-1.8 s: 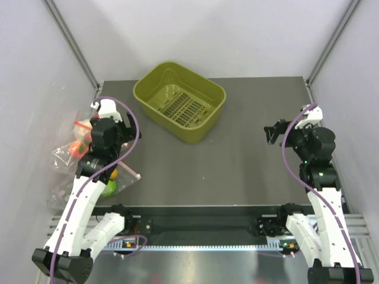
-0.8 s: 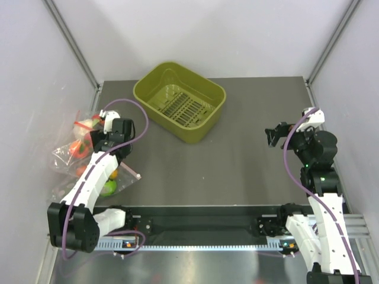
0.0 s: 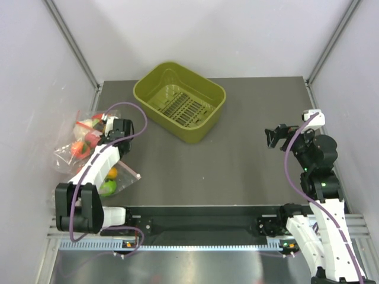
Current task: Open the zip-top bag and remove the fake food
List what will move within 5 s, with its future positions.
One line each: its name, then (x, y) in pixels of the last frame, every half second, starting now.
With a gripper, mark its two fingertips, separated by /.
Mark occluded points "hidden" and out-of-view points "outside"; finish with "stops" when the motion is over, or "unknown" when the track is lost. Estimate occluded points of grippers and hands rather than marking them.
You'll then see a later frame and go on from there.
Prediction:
clear zip-top bag with orange zipper: (79, 152) (120, 145) (146, 151) (173, 163) (181, 167) (184, 170) (188, 175) (195, 181) (198, 182) stops
pink-red fake peach: (93, 139) hidden (164, 146) (189, 160) (199, 167) (203, 171) (206, 180) (211, 190) stops
orange fake peach: (81, 150) (127, 142) (153, 150) (178, 166) (187, 172) (190, 175) (191, 179) stops
orange fake peach: hidden hidden (149, 159) (170, 169) (178, 173) (182, 176) (186, 184) (193, 194) stops
dark purple fake plum: hidden hidden hidden (165, 170) (168, 170) (172, 173) (175, 178) (179, 188) stops
robot's left gripper: (106, 154)/(106, 154) (123, 141)/(123, 141) (140, 141)/(140, 141) (168, 153)/(168, 153) (180, 155)/(180, 155) (183, 158)/(183, 158) (186, 160)/(187, 160) (170, 147)/(179, 157) (178, 148)/(183, 163) (188, 153)/(190, 169) (191, 162)/(192, 164)
robot's right gripper: (266, 129)/(288, 127) (265, 129)/(287, 127) (262, 131)/(283, 130) (241, 141)/(256, 129) (215, 169)/(221, 148) (198, 174)/(204, 154) (197, 170)/(197, 170) (202, 169)/(202, 169) (201, 168)/(201, 168) (197, 169)/(197, 169) (197, 171)/(197, 171)

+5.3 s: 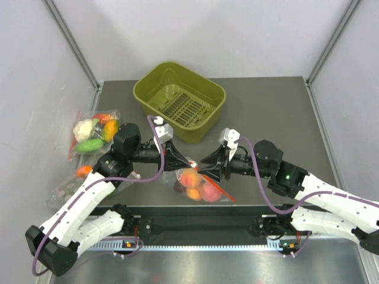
clear zip-top bag with orange zipper: (198, 182) (196, 181) (195, 180) (195, 180) (195, 179) (193, 176) (190, 171) (183, 163) (181, 161) (188, 167) (188, 168)
pink-red fake peach: (210, 192) (209, 191) (208, 189) (208, 189) (209, 186) (208, 184) (206, 182) (197, 173) (195, 170) (202, 174) (201, 176)
orange fake peach: (190, 178) (189, 177) (188, 176) (188, 176) (188, 175) (187, 173) (186, 171) (179, 165) (176, 162) (180, 165) (179, 166)
orange fake peach: (195, 192) (193, 191) (192, 191) (192, 191) (193, 189) (193, 188) (193, 188) (189, 181) (186, 176) (188, 178) (187, 179)
dark purple fake plum: (180, 186) (178, 185) (178, 185) (178, 185) (178, 184) (179, 183) (179, 183) (176, 178) (172, 174) stops
robot's left gripper: (191, 165)/(191, 165) (192, 163)/(192, 163) (192, 162)/(192, 162) (192, 163)/(192, 163) (192, 162)/(192, 162) (188, 156)/(188, 156) (177, 145)/(177, 145) (156, 133)/(156, 133) (153, 133)/(153, 133) (177, 150)/(177, 150) (178, 152)/(178, 152)
robot's right gripper: (198, 170)/(200, 161) (195, 164)/(200, 151) (189, 169)/(194, 156) (189, 164)/(192, 157) (191, 158)/(191, 158) (193, 160)/(193, 159) (199, 164)/(199, 164) (205, 167)/(206, 167) (204, 176)/(211, 163) (196, 161)/(206, 145) (192, 161)/(200, 145)

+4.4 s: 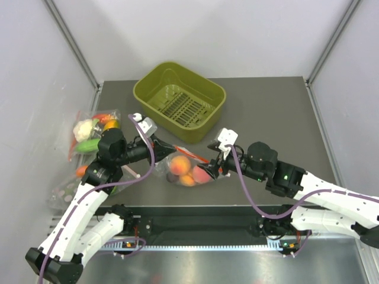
pink-red fake peach: (202, 174) (201, 176) (200, 178) (199, 178) (199, 177) (199, 177) (198, 178) (198, 178) (198, 177) (197, 181) (199, 174)
robot's left gripper: (176, 148)/(176, 148) (178, 152)/(178, 152) (178, 152)/(178, 152) (178, 152)/(178, 152) (178, 152)/(178, 152) (179, 153)/(179, 153) (179, 153)/(179, 153) (179, 153)/(179, 153) (180, 153)/(180, 153) (171, 138)/(180, 147) (166, 137)/(175, 144)
robot's right gripper: (198, 163)/(207, 147) (193, 160)/(201, 145) (190, 162)/(198, 147) (190, 162)/(197, 147) (191, 159)/(200, 144) (192, 159)/(200, 143) (190, 159)/(198, 143) (189, 158)/(198, 143) (189, 156)/(189, 156) (192, 153)/(192, 153) (190, 142)/(190, 142)

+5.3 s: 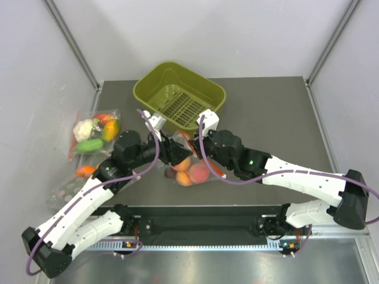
clear zip-top bag with orange zipper: (191, 161) (192, 156) (191, 157) (191, 160) (193, 165) (189, 166) (189, 169) (187, 170) (185, 170) (185, 174) (187, 174)
pink-red fake peach: (198, 173) (200, 166) (191, 170) (186, 174) (193, 176) (189, 178) (189, 180) (189, 180) (188, 179) (190, 177) (197, 175)
orange fake peach: (181, 162) (183, 150) (185, 151) (186, 157) (190, 160) (189, 161) (187, 162) (187, 163) (185, 164) (186, 169) (188, 172)
orange fake peach: (185, 177) (188, 165) (183, 167) (175, 172) (179, 175) (176, 175) (175, 176) (174, 176) (171, 175) (173, 179) (175, 183)
robot's left gripper: (183, 146)/(192, 151) (188, 150)/(200, 155) (188, 152)/(188, 152) (180, 150)/(180, 150) (187, 157)/(187, 157) (186, 159)/(186, 159) (188, 161)/(188, 161) (194, 163)/(194, 163) (194, 165)/(194, 165) (191, 165)/(191, 165) (190, 163)/(190, 163)
robot's right gripper: (189, 140)/(189, 140) (188, 139)/(188, 139) (195, 140)/(195, 140) (214, 145)/(214, 145) (217, 153)/(225, 150) (197, 165)/(205, 157) (190, 170)/(198, 163) (185, 181)/(194, 173) (178, 187)/(189, 176) (180, 187)/(188, 180) (192, 182)/(200, 174)

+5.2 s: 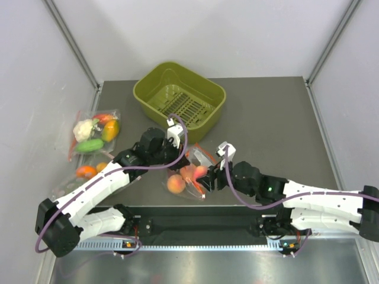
clear zip-top bag with orange zipper: (189, 173) (188, 173) (188, 173) (188, 173) (188, 173) (186, 172) (185, 170) (184, 170) (185, 172) (185, 175) (184, 180)
pink-red fake peach: (201, 175) (214, 155) (205, 102) (194, 103) (205, 106) (200, 104) stops
orange fake peach: (188, 173) (187, 172) (187, 172) (186, 172) (186, 172) (185, 172) (181, 171) (176, 170) (179, 172) (178, 175) (176, 179)
orange fake peach: (176, 184) (174, 183) (174, 183) (174, 183) (174, 183) (173, 184) (172, 184) (172, 186) (172, 187) (173, 191) (175, 196)
dark purple fake plum: (174, 170) (172, 170) (172, 170) (172, 170) (171, 170) (169, 171) (167, 173) (162, 177) (164, 176) (164, 181) (164, 190)
robot's left gripper: (189, 163)/(189, 163) (189, 163)/(189, 163) (189, 163)/(189, 163) (189, 163)/(189, 163) (188, 162)/(188, 162) (188, 162)/(188, 162) (189, 163)/(189, 163) (189, 163)/(189, 163) (189, 164)/(189, 164) (194, 166)/(194, 166) (197, 172)/(197, 172)
robot's right gripper: (198, 178)/(207, 170) (211, 159)/(223, 153) (203, 104)/(214, 99) (186, 105)/(202, 98) (203, 120)/(219, 110) (189, 172)/(196, 156) (186, 177)/(194, 166) (194, 173)/(204, 166) (194, 170)/(203, 162) (189, 169)/(199, 162) (184, 174)/(195, 168)

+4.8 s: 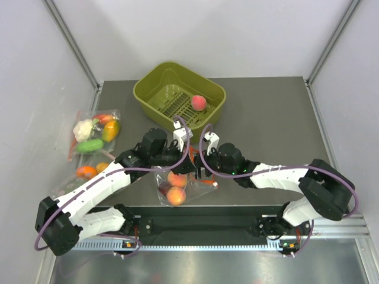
orange fake peach: (177, 178) (175, 181) (175, 180) (177, 180) (180, 180) (185, 178) (187, 176) (197, 173) (215, 166) (212, 115) (192, 108)
orange fake peach: (176, 196) (174, 198) (175, 198) (175, 198) (177, 199) (180, 198) (182, 197) (183, 195) stops
dark purple fake plum: (165, 189) (162, 191) (163, 191) (163, 192) (164, 193) (167, 194) (169, 193) (171, 188) (171, 185) (172, 185) (174, 186)
robot's left gripper: (198, 170)/(198, 170) (182, 159)/(194, 167) (156, 163)/(176, 164) (153, 176)/(171, 175) (168, 182)/(168, 182) (176, 182)/(176, 182) (179, 181)/(179, 181) (178, 176)/(178, 176) (175, 171)/(175, 171) (176, 173)/(176, 173) (178, 173)/(178, 173)
robot's right gripper: (184, 172)/(195, 165) (185, 175)/(197, 169) (190, 177)/(202, 171) (192, 173)/(204, 167) (190, 177)/(201, 170) (184, 183)/(196, 175) (183, 183)/(194, 175) (192, 181)/(203, 173) (211, 173)/(224, 166) (217, 116)/(231, 110) (189, 106)/(203, 100)

